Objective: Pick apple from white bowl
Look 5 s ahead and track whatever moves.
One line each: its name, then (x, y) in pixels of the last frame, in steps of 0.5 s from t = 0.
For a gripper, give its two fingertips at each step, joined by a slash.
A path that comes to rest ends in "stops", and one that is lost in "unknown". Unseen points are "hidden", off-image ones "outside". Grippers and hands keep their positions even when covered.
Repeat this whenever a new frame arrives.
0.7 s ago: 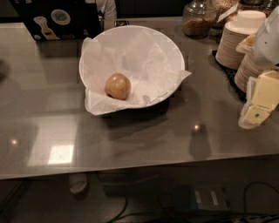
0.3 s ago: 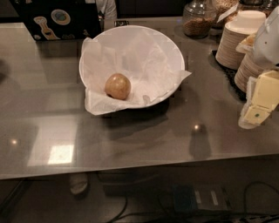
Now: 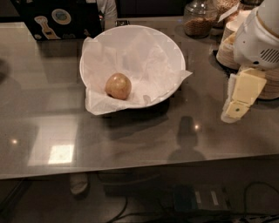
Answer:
robot gripper: (228, 119)/(221, 46) (199, 107)/(191, 41) (186, 101)/(176, 39) (181, 99)/(170, 37) (171, 94)/(158, 36) (158, 88)/(142, 34) (148, 84)/(131, 38) (141, 84)/(125, 44) (136, 86)/(119, 52) (131, 92)/(113, 60) (126, 99)/(109, 68)

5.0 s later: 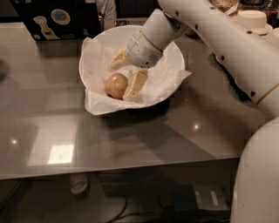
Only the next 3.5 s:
reddish-yellow apple: (118, 87) (117, 86) (117, 86) (119, 84) (124, 79) (129, 74) (136, 67) (142, 62)
robot gripper: (126, 99)/(109, 68) (125, 99)/(109, 72) (124, 100)/(109, 75) (125, 98)/(110, 75) (128, 95)/(116, 70) (132, 91)/(121, 65) (139, 86)/(127, 58) (144, 81)/(132, 52)

